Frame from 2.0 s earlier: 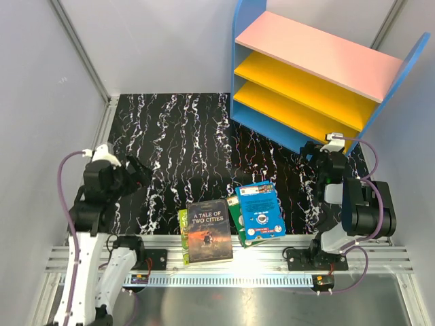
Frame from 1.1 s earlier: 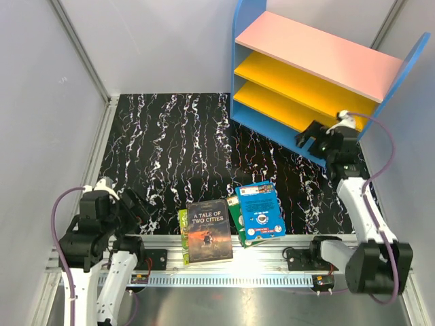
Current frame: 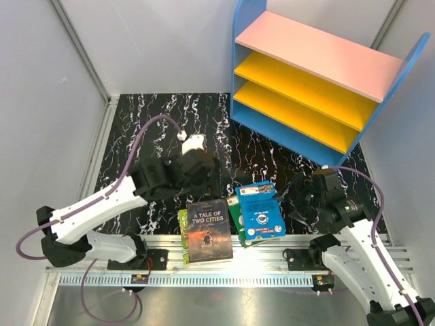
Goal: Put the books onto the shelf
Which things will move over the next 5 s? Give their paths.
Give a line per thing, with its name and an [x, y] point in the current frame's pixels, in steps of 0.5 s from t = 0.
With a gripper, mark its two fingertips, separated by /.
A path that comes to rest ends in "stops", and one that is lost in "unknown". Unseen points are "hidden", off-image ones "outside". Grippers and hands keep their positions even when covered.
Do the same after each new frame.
blue book with yellow spine: [261, 211] [261, 211] [260, 211] [258, 208] [261, 198] [274, 158] [303, 93] [312, 52] [294, 46] [276, 40] [268, 38]
robot's left gripper: [193, 186]/[220, 186] [226, 216]/[251, 219] [240, 219]/[264, 221] [239, 221]/[261, 218] [247, 213]/[249, 213] [255, 183]/[259, 184] [281, 112]/[286, 113] [317, 60]/[321, 60] [297, 57]/[299, 55] [274, 51]/[275, 45] [264, 46]/[265, 32]
robot's right gripper: [274, 198]/[290, 214] [278, 210]/[297, 224] [270, 210]/[287, 222] [270, 215]/[271, 216] [268, 214]/[270, 215] [274, 175]/[292, 188] [319, 154]/[337, 166] [361, 178]/[375, 184] [350, 175]/[366, 184] [338, 171]/[356, 183] [330, 170]/[348, 185]

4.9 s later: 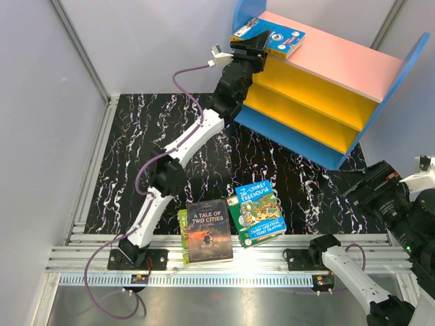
robot's left gripper: [264, 46]/[265, 32] [257, 60]/[260, 41] [253, 70]/[260, 51] [251, 53]/[256, 34] [252, 48]/[253, 46] [257, 44]/[257, 41] [252, 54]/[255, 34] [240, 76]/[249, 55] [219, 149]/[238, 139] [238, 213]/[259, 209] [242, 219]/[262, 213]
robot's right gripper: [331, 170]/[349, 184] [330, 172]/[348, 186] [331, 175]/[349, 189] [331, 176]/[348, 190] [332, 178]/[348, 192] [334, 181]/[349, 196] [335, 181]/[350, 195] [331, 182]/[346, 196] [287, 194]/[308, 209] [273, 212]/[293, 225] [262, 207]/[278, 221]

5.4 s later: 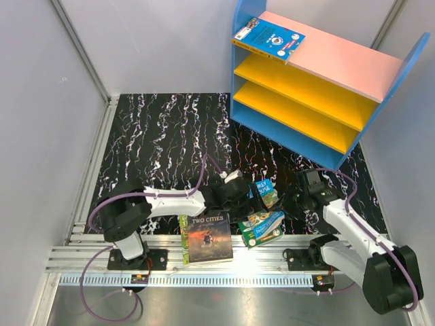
blue 26-Storey Treehouse book: [260, 209] [262, 208] [264, 208] [264, 207] [260, 203] [261, 141] [267, 84] [275, 52] [264, 36] [260, 37] [274, 47]
robot's left gripper: [248, 220]/[268, 212] [254, 222]/[272, 213] [252, 214]/[259, 206] [247, 211]/[255, 203] [252, 198]/[254, 196] [255, 147]/[258, 145] [277, 43]/[280, 41] [273, 41]/[275, 38] [249, 36]/[250, 33] [240, 35]/[242, 27] [252, 49]/[257, 28]
robot's right gripper: [271, 211]/[274, 214] [280, 211]/[285, 215] [274, 209]/[278, 213] [269, 209]/[272, 213] [265, 207]/[267, 211] [266, 184]/[279, 201] [283, 189]/[301, 200] [292, 169]/[313, 176] [286, 164]/[309, 173] stops

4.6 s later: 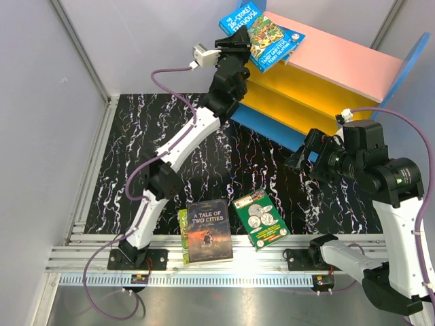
blue book with yellow spine: [268, 40] [268, 40] [269, 39] [270, 39] [271, 38] [271, 38] [271, 37] [276, 33] stops
blue 26-Storey Treehouse book: [260, 37] [276, 49] [273, 50] [274, 48] [274, 46] [269, 47] [258, 52] [256, 42] [256, 39] [263, 33] [280, 45]
robot's left gripper: [240, 36]/[243, 27] [252, 49]/[257, 27] [249, 51]/[253, 36] [249, 41]/[250, 37] [242, 48]/[242, 28] [241, 43]/[240, 24] [230, 40]/[228, 20] [230, 31]/[226, 15] [226, 24]/[222, 14] [227, 26]/[225, 22] [249, 33]/[247, 29]
robot's right gripper: [287, 162]/[310, 173] [289, 164]/[311, 175] [290, 166]/[312, 176] [290, 171]/[312, 181] [289, 173]/[311, 184] [276, 143]/[276, 143] [261, 96]/[261, 96] [269, 77]/[269, 77] [270, 72]/[270, 72] [281, 54]/[283, 55] [290, 66]/[307, 80]

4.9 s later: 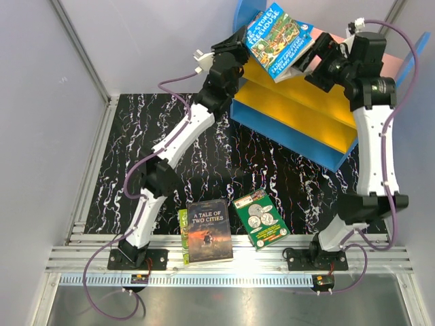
blue 26-Storey Treehouse book: [279, 42] [285, 62] [290, 64] [307, 38] [324, 10] [308, 23] [292, 28] [303, 35] [304, 36] [300, 35] [298, 34]
robot's left gripper: [245, 32]/[244, 28] [252, 43]/[251, 39] [256, 42]/[256, 38] [256, 48]/[256, 44] [238, 68]/[242, 45] [198, 133]/[209, 120] [189, 141]/[202, 128] [191, 143]/[205, 131] [191, 148]/[205, 136] [190, 153]/[203, 140] [190, 158]/[204, 145]
robot's right gripper: [288, 63]/[305, 76] [295, 87]/[305, 101] [284, 91]/[292, 109] [288, 88]/[289, 92] [317, 32]/[318, 36] [311, 37]/[311, 41] [299, 27]/[296, 46] [321, 30]/[322, 53] [320, 52]/[321, 56] [316, 27]/[318, 51] [328, 47]/[336, 66]

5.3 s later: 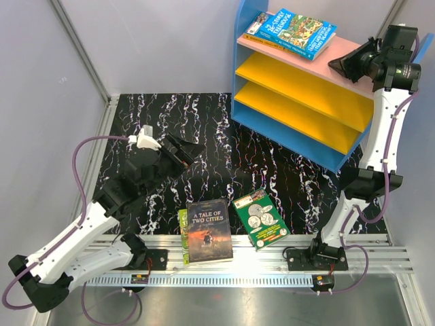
blue 26-Storey Treehouse book: [298, 34] [293, 32] [284, 28] stops
dark A Tale of Two Cities book: [209, 231] [209, 231] [209, 231] [209, 231] [209, 231] [212, 231] [217, 232] [218, 231] [217, 226] [220, 221] [218, 213]
lime green book: [199, 236] [199, 236] [199, 236] [199, 236] [199, 236] [200, 236] [201, 236] [203, 236] [205, 235] stops
robot's left gripper: [191, 160]/[204, 147] [185, 164]/[198, 150] [172, 166]/[185, 153] [178, 168]/[193, 155] [175, 180]/[191, 165] [185, 226]/[202, 213] [195, 228]/[211, 216] [197, 229]/[211, 215] [197, 231]/[209, 217] [204, 228]/[211, 213] [207, 216]/[209, 210]
robot's right gripper: [332, 64]/[332, 64] [312, 52]/[312, 52] [302, 48]/[302, 48] [319, 39]/[331, 60] [292, 87]/[310, 104] [230, 198]/[250, 208] [216, 227]/[234, 232] [223, 228]/[239, 231] [223, 218]/[223, 218] [225, 210]/[225, 210] [223, 198]/[223, 198]

